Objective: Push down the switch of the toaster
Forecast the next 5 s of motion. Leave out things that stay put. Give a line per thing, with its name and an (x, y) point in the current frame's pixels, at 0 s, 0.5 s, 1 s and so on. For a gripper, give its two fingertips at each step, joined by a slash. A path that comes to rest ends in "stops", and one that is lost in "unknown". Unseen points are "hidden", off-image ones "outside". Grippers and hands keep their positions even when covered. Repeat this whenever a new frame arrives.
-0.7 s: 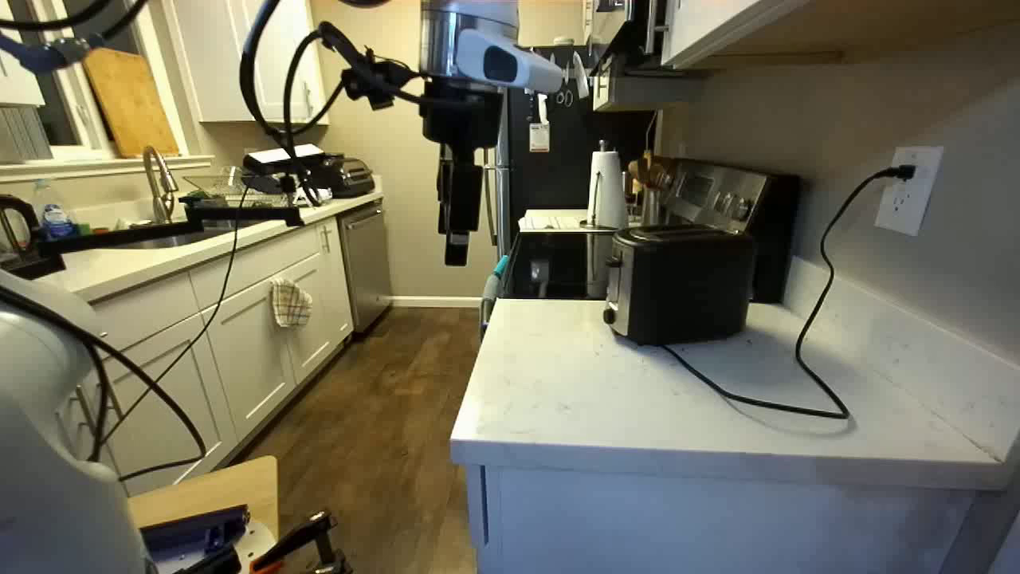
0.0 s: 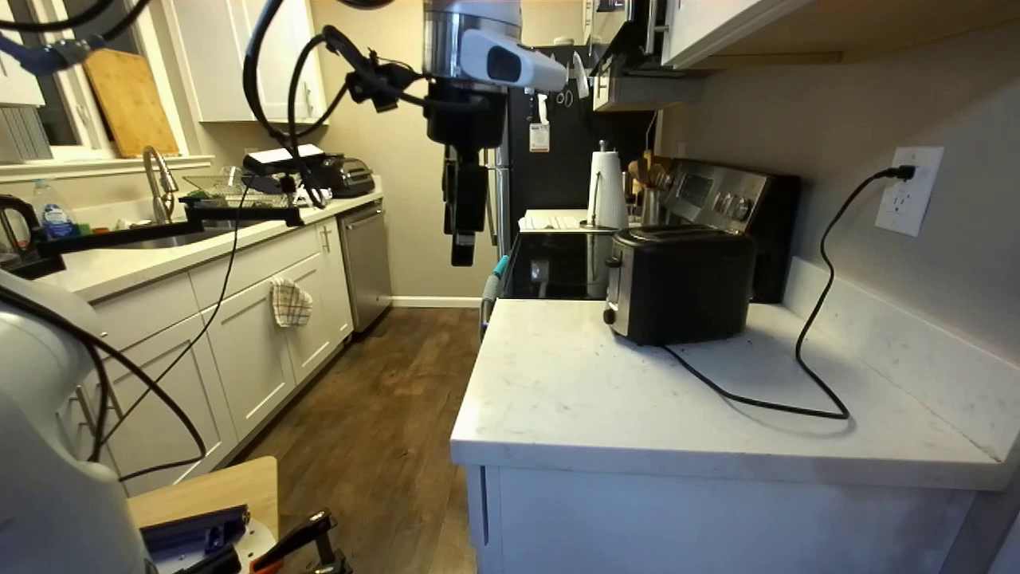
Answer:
gripper: (461, 264)/(454, 236) (521, 272)/(506, 242) (581, 289)/(555, 259) (578, 265)/(548, 239) (593, 234)/(559, 212) (601, 235)/(573, 216) (597, 236)/(584, 227) (598, 237)/(598, 237) (605, 252)/(604, 251) (606, 262)/(606, 262) (609, 263)/(609, 262)

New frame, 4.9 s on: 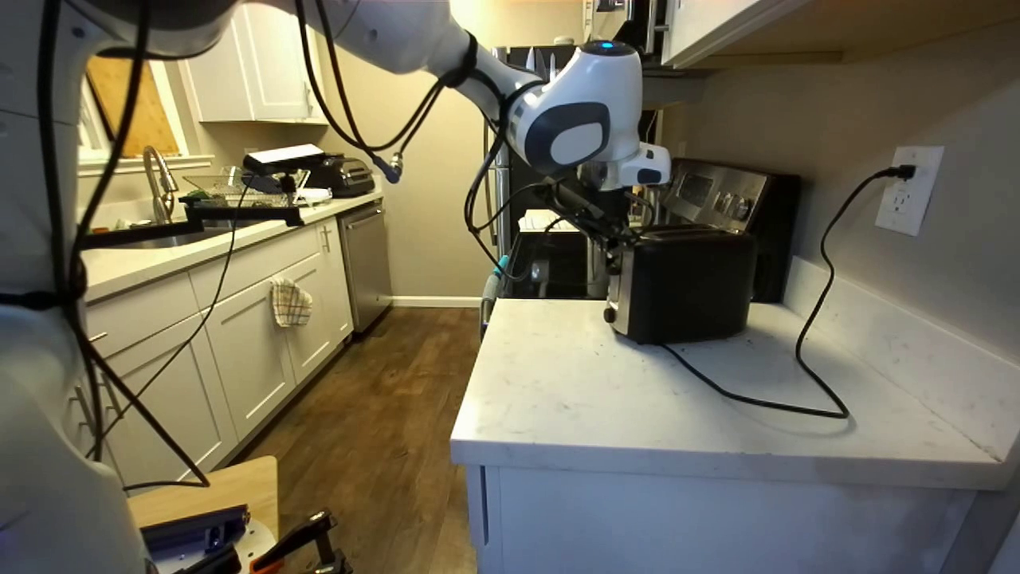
black toaster lever: (614, 266) (614, 268) (615, 269) (615, 271) (615, 274) (614, 278) (613, 282) (610, 289) stops
gripper: (608, 263)/(608, 263) (615, 262)/(615, 262) (615, 263)/(615, 263) (609, 261)/(609, 260) (613, 266)/(613, 265) (613, 265)/(613, 265) (614, 268)/(614, 268) (609, 286)/(608, 286) (609, 292)/(609, 291) (609, 291)/(609, 291) (590, 254)/(590, 254)

